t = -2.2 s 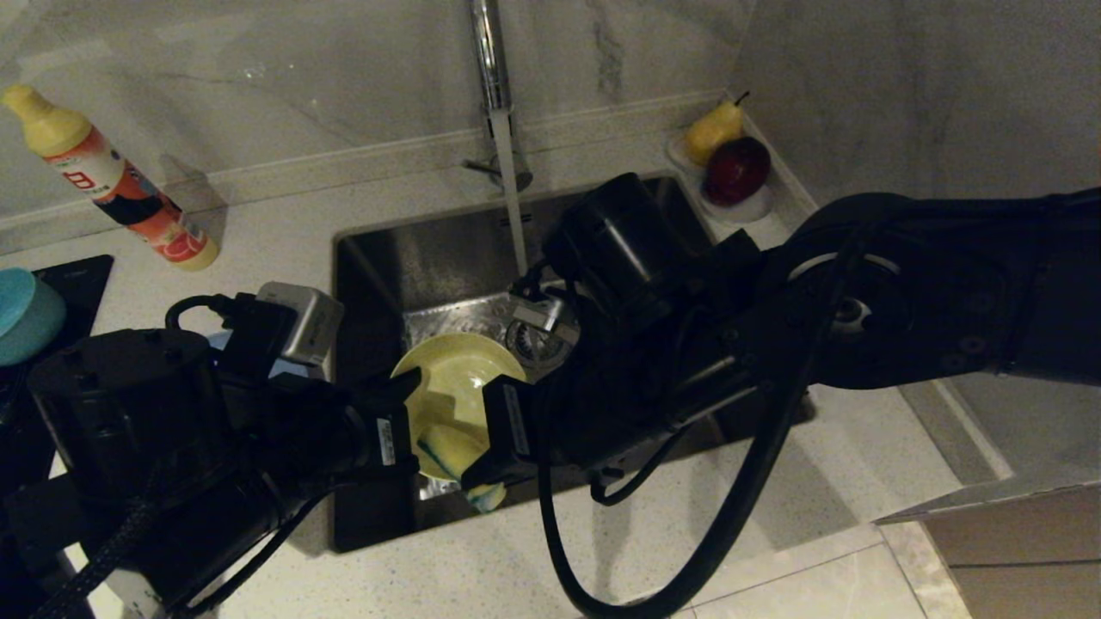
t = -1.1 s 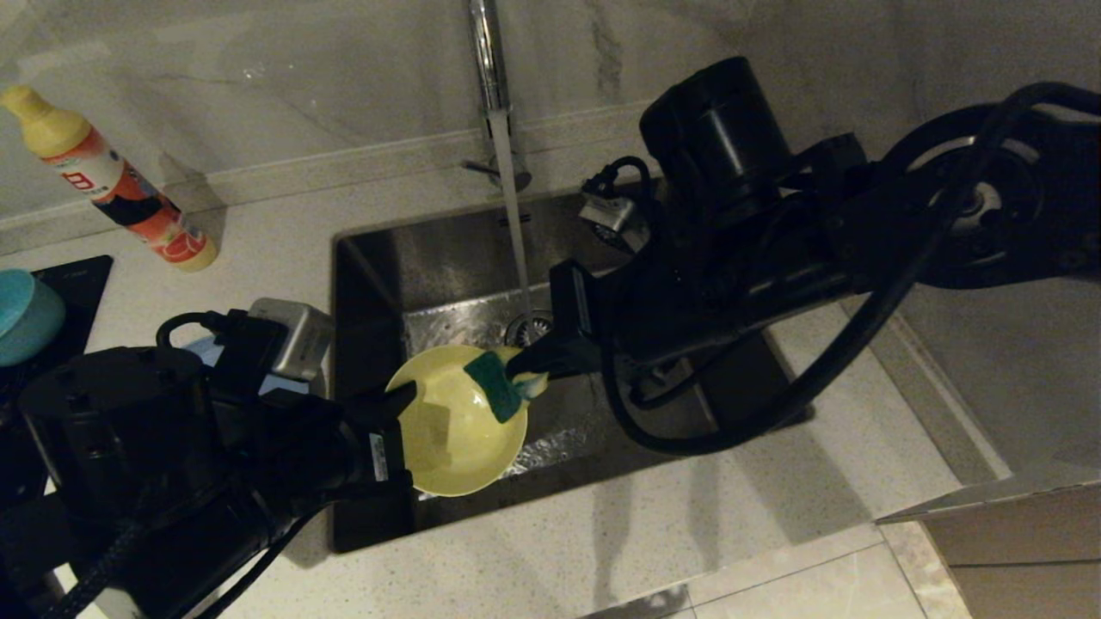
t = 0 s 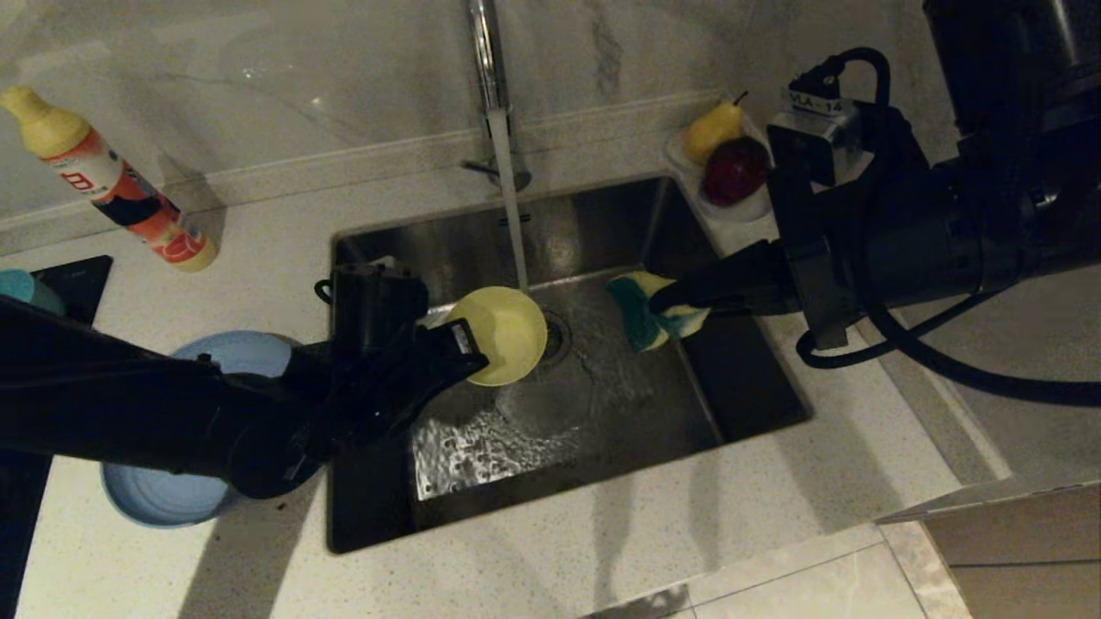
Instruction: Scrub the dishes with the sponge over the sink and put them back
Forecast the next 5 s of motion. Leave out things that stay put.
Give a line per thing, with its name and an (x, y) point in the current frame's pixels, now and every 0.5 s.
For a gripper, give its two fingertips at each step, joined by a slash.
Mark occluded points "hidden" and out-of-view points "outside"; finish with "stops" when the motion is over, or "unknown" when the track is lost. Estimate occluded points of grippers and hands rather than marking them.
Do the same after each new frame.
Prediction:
yellow bowl: (495, 335) (510, 319) (511, 324) (500, 331) (449, 292) (393, 246) (401, 246) (404, 247) (397, 260) (390, 273) (310, 279)
yellow and green sponge: (655, 309) (664, 328) (669, 331) (675, 333) (676, 353) (676, 377) (667, 384) (662, 389) (663, 390) (664, 392) (674, 396)
robot's left gripper: (451, 340)/(452, 339) (467, 325)/(468, 325) (469, 329)/(470, 329) (460, 332)/(461, 331) (392, 294)/(393, 294) (332, 228)/(333, 228) (344, 218)/(346, 219) (346, 210)/(347, 211) (327, 178)/(329, 178) (336, 228)/(337, 228) (313, 282)/(314, 282)
robot's right gripper: (644, 318)/(645, 320) (659, 343)/(660, 344) (662, 346)/(663, 348) (668, 346)/(669, 348) (673, 380)/(674, 382) (671, 396)/(672, 397) (660, 404)/(661, 405) (654, 406)/(656, 407) (652, 404)/(653, 405) (656, 410)/(657, 411) (668, 413)/(670, 414)

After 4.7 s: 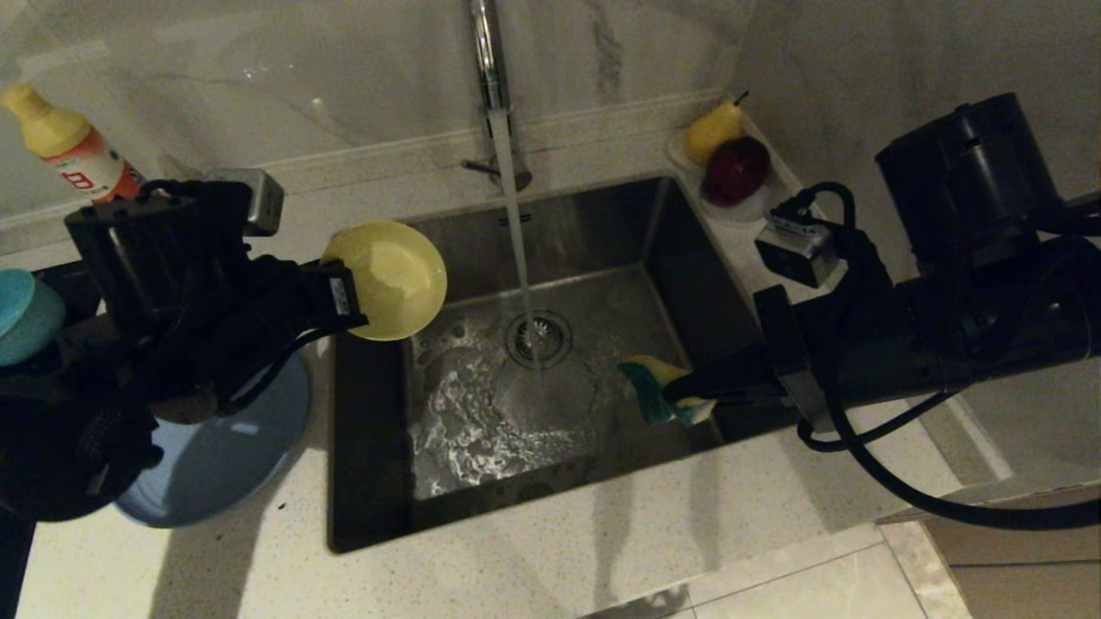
yellow bowl: (384, 280) (245, 277) (106, 274) (14, 272) hidden hidden hidden hidden hidden hidden hidden
yellow and green sponge: (666, 390) (681, 401) (697, 411) (708, 418) (710, 419) (712, 419) (712, 422) (713, 426) (715, 427) stops
robot's left gripper: (332, 264)/(333, 264) (291, 293)/(292, 293) (85, 282)/(87, 281) outside outside outside outside outside outside outside (15, 444)/(16, 443)
robot's right gripper: (661, 409)/(662, 410) (676, 418)/(677, 419) (700, 439)/(701, 440) (704, 439)/(705, 440) (712, 438)/(713, 438) (712, 439)/(713, 440) (711, 441)/(712, 442) (713, 446)/(714, 447) stops

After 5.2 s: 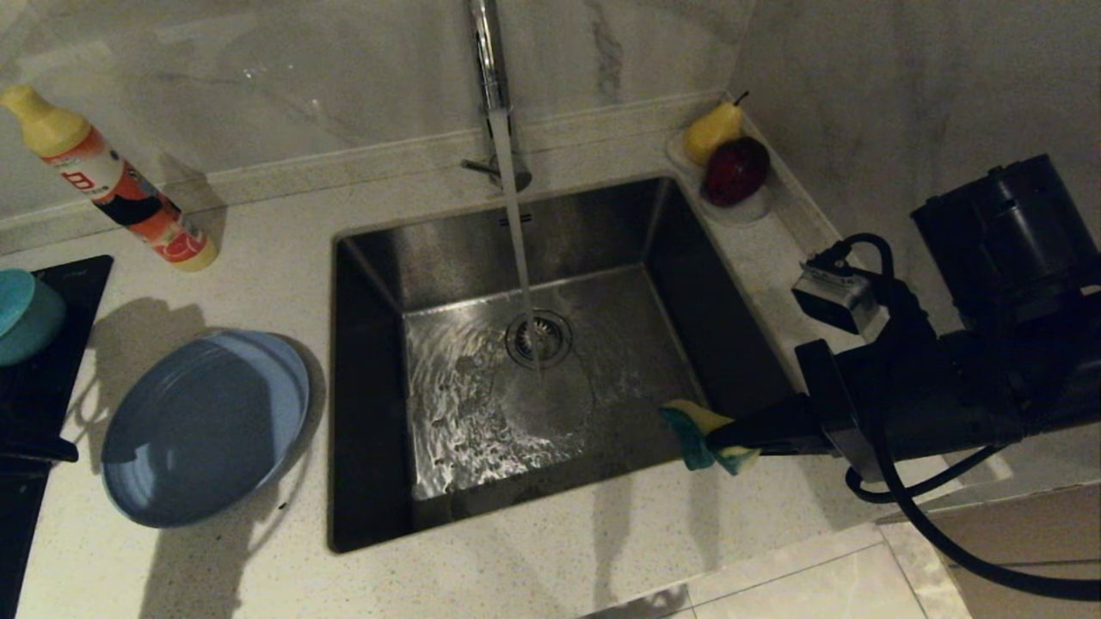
blue plate: (206, 428) (206, 428) (206, 428) (206, 428) (206, 428) (206, 428) (206, 428) (207, 428) (214, 431) (210, 427) (192, 375)
robot's left gripper: (39, 471)/(66, 454) (18, 502)/(100, 457) (46, 532)/(145, 479) (37, 529)/(145, 474) (71, 526)/(175, 470) (84, 522)/(187, 468) (86, 524)/(188, 469) (111, 512)/(172, 480) (137, 502)/(151, 495) (115, 468)/(117, 467) (81, 414)/(83, 413)

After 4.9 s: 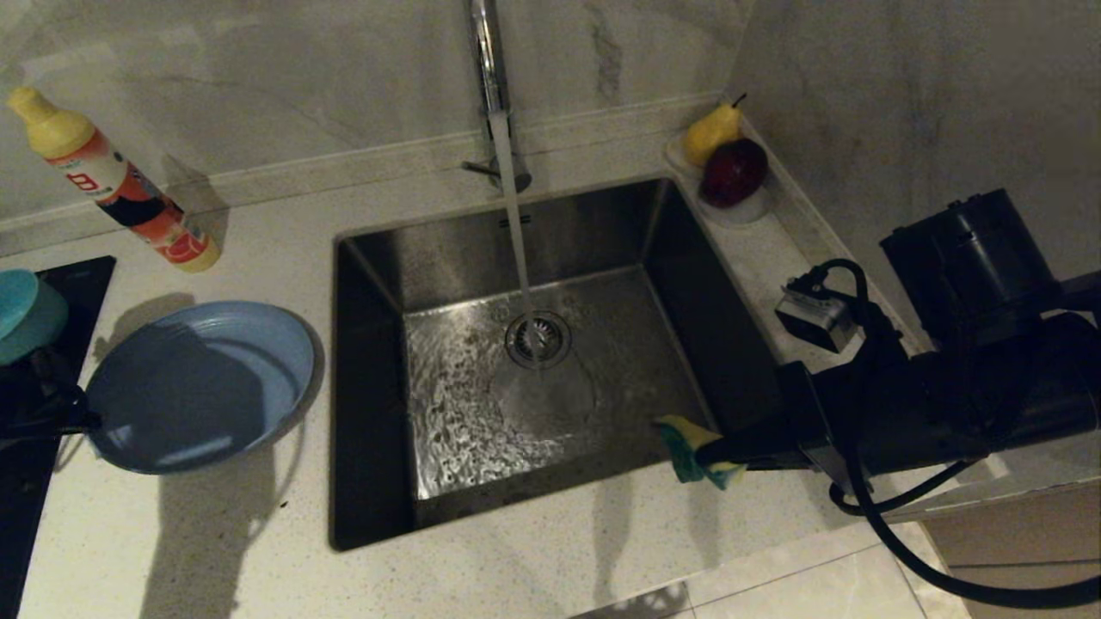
blue plate: (198, 387) (177, 342) (182, 367) (189, 395) (191, 407) (189, 407) (189, 407) (192, 405) (197, 398) (220, 375) (293, 328)
robot's left gripper: (89, 426)/(91, 425) (61, 373)/(62, 373) (50, 378)/(51, 377) (83, 448)/(84, 447) (71, 485)/(120, 451) (90, 486)/(150, 425) (88, 489)/(153, 419) (97, 484)/(148, 428) (126, 455)/(128, 453) (101, 435)/(102, 434) (136, 366)/(136, 365)

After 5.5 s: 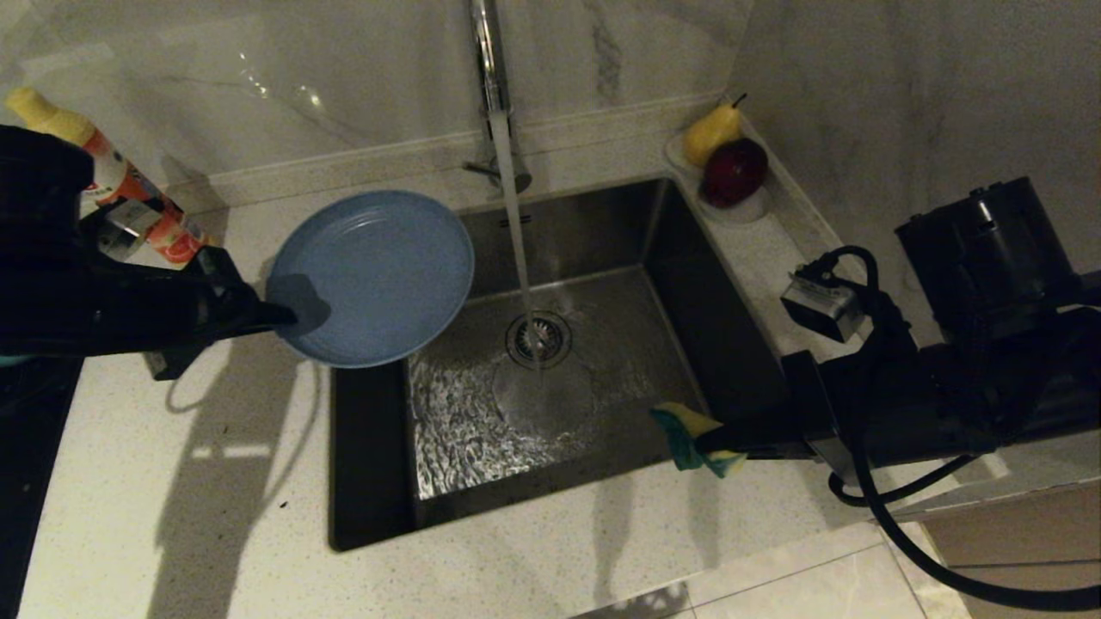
yellow and green sponge: (697, 438) (705, 433) (714, 431) (718, 437) (721, 444) (720, 443) (722, 437) (732, 432) (718, 463) (648, 504) (580, 532)
blue plate: (370, 279) (461, 294) (511, 308) (488, 309) (426, 273) (389, 235) (378, 227) (400, 303) (408, 426) (421, 504) (433, 562)
robot's left gripper: (284, 321)/(285, 320) (391, 324)/(391, 323) (443, 337)/(444, 336) (410, 341)/(411, 340) (341, 286)/(342, 286) (291, 237)/(293, 237) (278, 231)/(280, 231) (299, 294)/(300, 294) (284, 417)/(285, 417) (301, 512)/(302, 512) (328, 544)/(329, 545)
robot's right gripper: (695, 461)/(696, 461) (703, 456)/(704, 457) (712, 451)/(713, 452) (717, 461)/(718, 461) (721, 467)/(722, 468) (720, 467)/(721, 467) (722, 461)/(723, 462) (740, 446)/(741, 447) (738, 506)/(738, 507) (658, 566)/(660, 566) (571, 576)/(574, 577)

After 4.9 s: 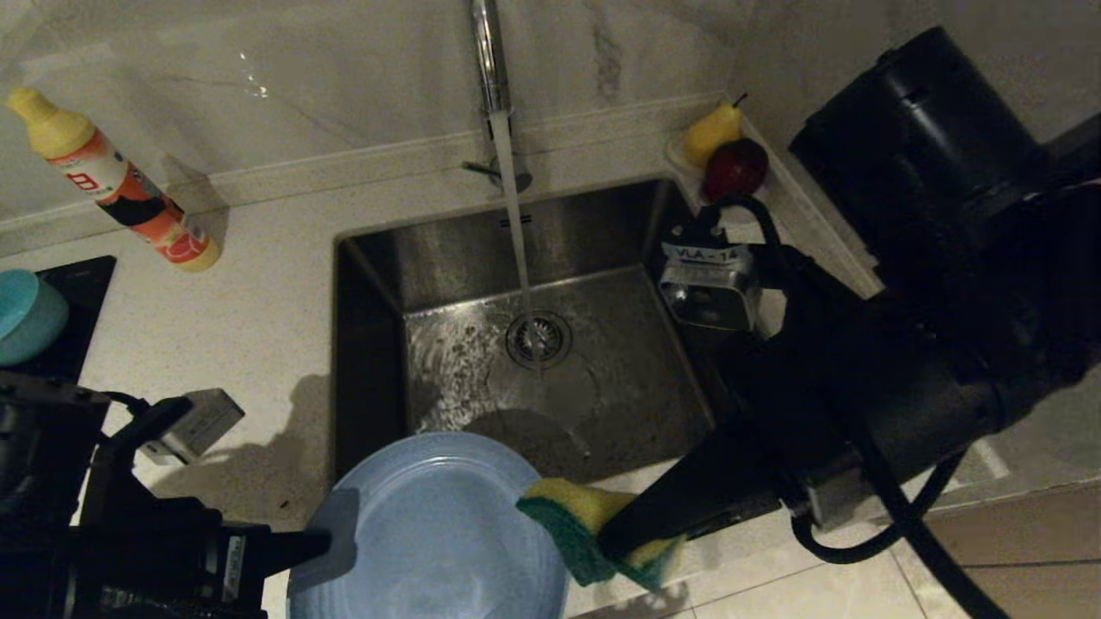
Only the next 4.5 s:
yellow and green sponge: (597, 535) (535, 533) (506, 540) (497, 559) (489, 577) (477, 608) (497, 585) (505, 556) (517, 534) (507, 525)
blue plate: (430, 561) (448, 544) (456, 524) (455, 527) (454, 529) (456, 547) (463, 538) stops
robot's left gripper: (321, 542)/(322, 542) (349, 526)/(350, 526) (365, 510)/(366, 511) (369, 504)/(370, 504) (368, 490)/(369, 491) (363, 524)/(364, 524) (372, 511)/(373, 512) stops
robot's right gripper: (595, 582)/(598, 582) (520, 571)/(523, 571) (490, 572)/(492, 572) (479, 581)/(481, 581) (473, 603)/(476, 603) outside (478, 615)/(480, 616) (493, 560)/(495, 561) (515, 532)/(517, 532) (490, 524)/(492, 524)

